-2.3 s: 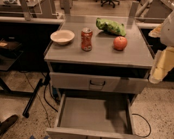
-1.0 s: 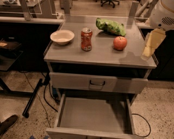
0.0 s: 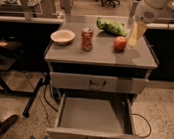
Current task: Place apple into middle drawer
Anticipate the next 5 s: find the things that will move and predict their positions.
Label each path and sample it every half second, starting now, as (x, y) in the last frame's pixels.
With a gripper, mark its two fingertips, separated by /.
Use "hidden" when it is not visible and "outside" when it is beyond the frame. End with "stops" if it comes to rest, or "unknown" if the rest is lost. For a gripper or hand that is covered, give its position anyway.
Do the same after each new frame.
robot gripper with yellow fingers: (130, 47)/(133, 20) (121, 44)/(126, 20) (117, 42)/(123, 21) (116, 47)/(120, 27) (116, 50)/(120, 32) (116, 51)/(120, 35) (117, 53)/(121, 36) (117, 53)/(121, 38) (117, 52)/(120, 40) (118, 51)/(120, 41) (118, 50)/(120, 41)

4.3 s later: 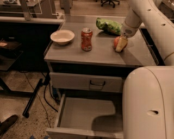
red apple: (120, 43) (120, 43) (123, 46) (126, 49) (127, 53) (128, 59) (128, 65) (134, 71) (137, 76) (137, 80) (132, 92)
robot gripper with yellow fingers: (118, 51)/(120, 41) (118, 50)/(120, 41) (120, 53)/(122, 44) (123, 57)/(125, 47) (124, 61)/(126, 50) (124, 67)/(126, 56) (124, 74)/(126, 62) (130, 80)/(132, 68) (132, 85)/(134, 73) (132, 89)/(134, 77) (126, 100)/(129, 89)

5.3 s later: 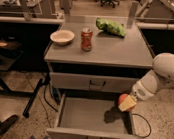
red apple: (126, 103) (124, 106) (118, 115) (116, 118) (114, 121) (111, 122) (108, 124) (105, 119) (102, 116) (101, 117) (101, 118)
robot gripper with yellow fingers: (121, 109)/(123, 100) (118, 112)/(120, 104) (112, 119)/(114, 112) (109, 121)/(112, 115) (107, 123)/(110, 118) (104, 123)/(107, 120) (102, 124)/(105, 122) (99, 118)/(101, 119) (96, 115)/(98, 117) (95, 115)/(98, 118) (95, 116)/(97, 119)

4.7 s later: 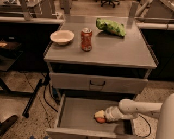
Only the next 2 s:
red apple: (101, 118) (101, 118) (101, 118) (99, 120) (94, 126)
robot gripper with yellow fingers: (95, 116)/(97, 119) (95, 116)/(97, 119) (95, 116)/(97, 119) (94, 115)/(97, 119) (91, 112)/(96, 119)

